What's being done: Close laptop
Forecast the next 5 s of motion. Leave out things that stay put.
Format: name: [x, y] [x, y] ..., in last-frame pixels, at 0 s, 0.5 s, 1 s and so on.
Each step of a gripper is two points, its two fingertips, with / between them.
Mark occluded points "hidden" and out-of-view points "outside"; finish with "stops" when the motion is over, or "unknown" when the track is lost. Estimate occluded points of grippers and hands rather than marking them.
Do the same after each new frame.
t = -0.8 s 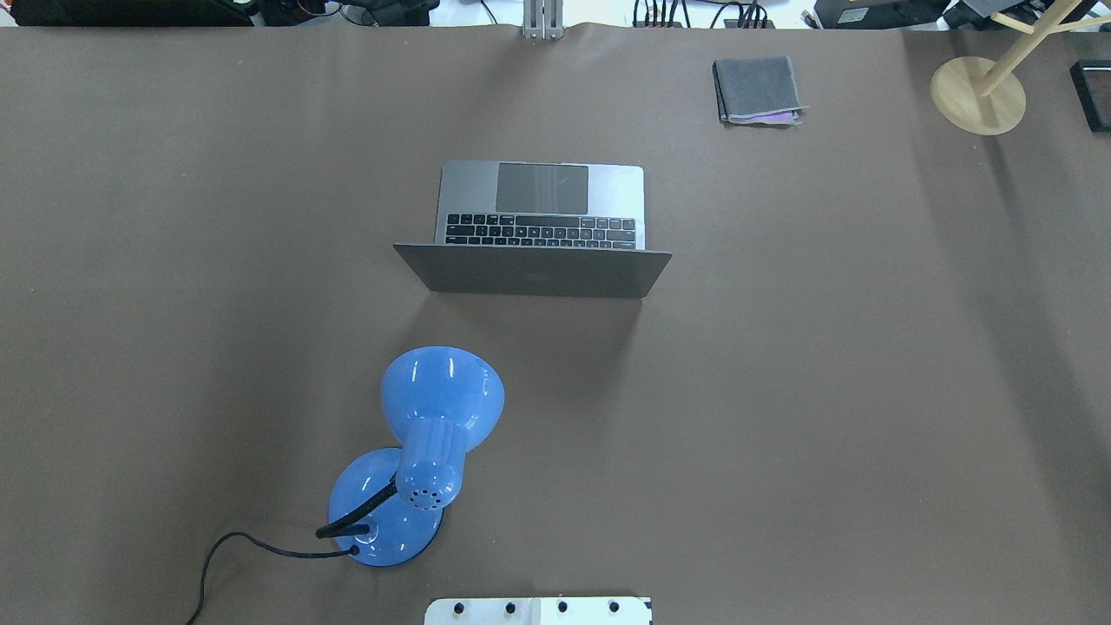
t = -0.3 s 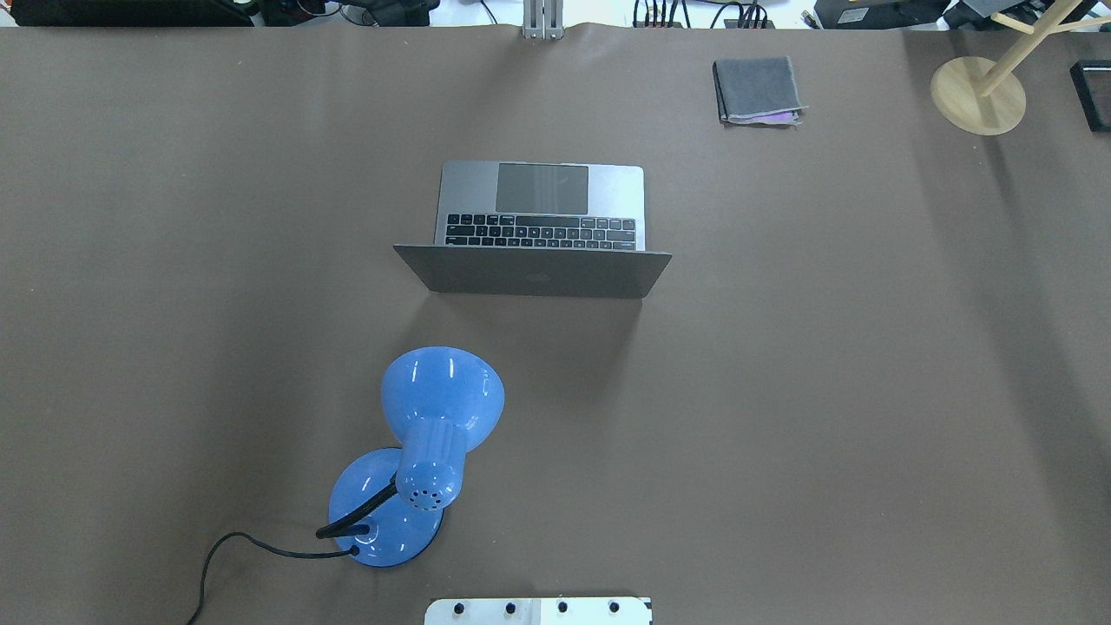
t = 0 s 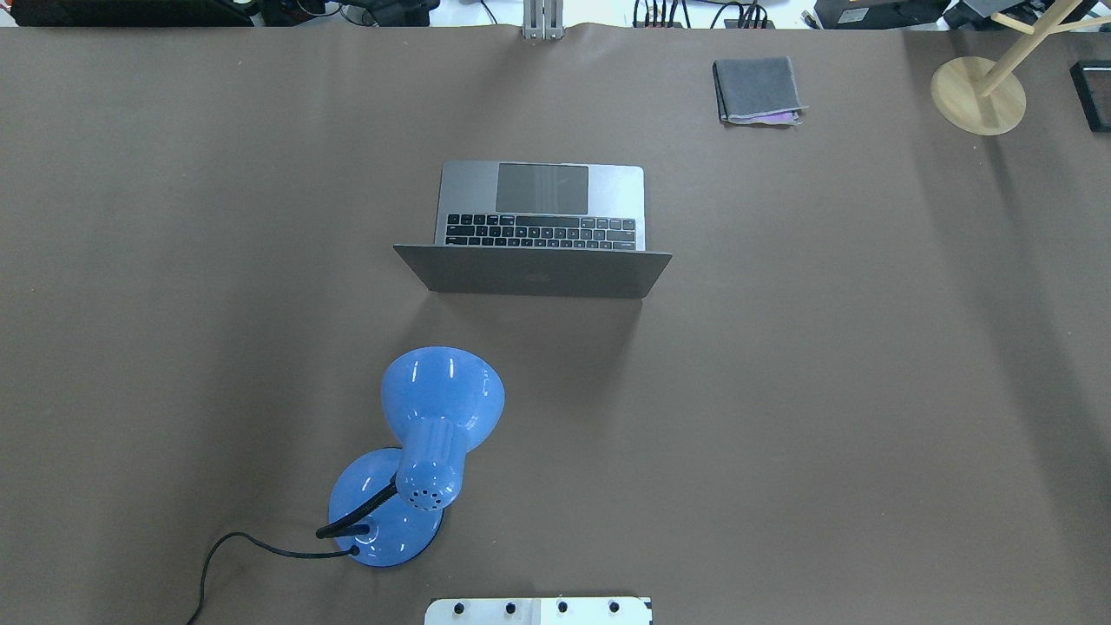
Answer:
robot's left gripper: outside outside outside outside outside outside [158, 283]/[193, 271] [331, 317]/[331, 317] [415, 323]/[415, 323] [440, 293]/[440, 293] [433, 253]/[433, 253]
robot's right gripper: outside outside outside outside outside [1045, 268]/[1100, 260] [845, 297]/[886, 299] [736, 346]/[736, 346] [677, 329]/[677, 329] [664, 300]/[664, 300] [651, 267]/[651, 267]

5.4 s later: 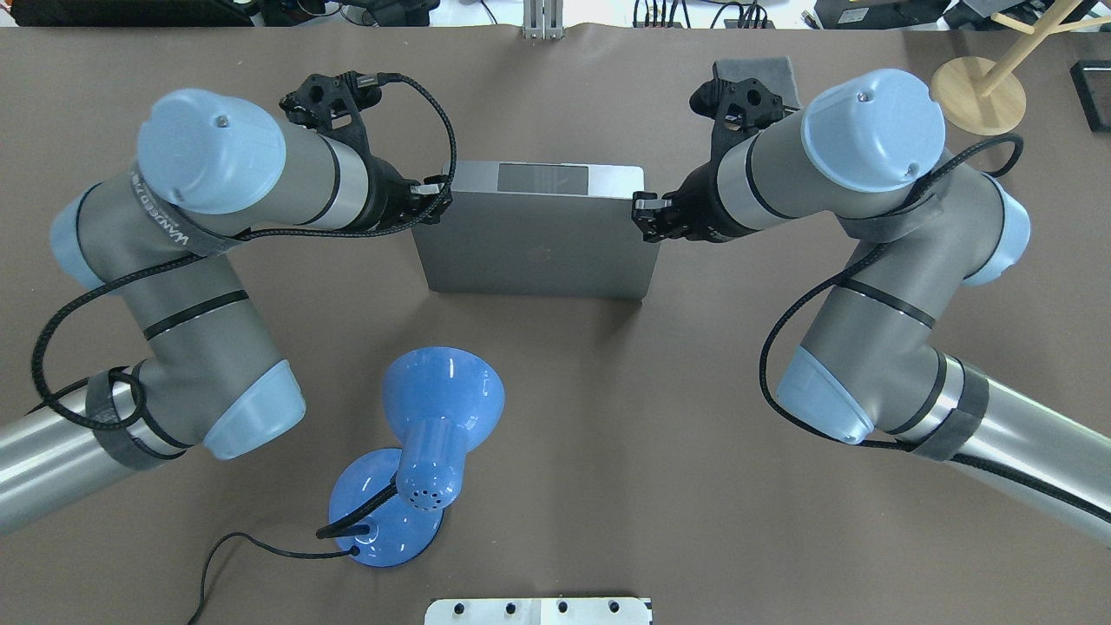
robot's left gripper: [437, 214]/[437, 214] [457, 185]/[457, 185] [458, 181]/[458, 181] [451, 157]/[451, 157] [286, 142]/[286, 142] outside outside outside outside outside outside
robot's right gripper: [648, 231]/[648, 231] [642, 189]/[642, 189] [627, 182]/[627, 182] [638, 164]/[638, 164] [846, 129]/[846, 129] outside outside outside stops

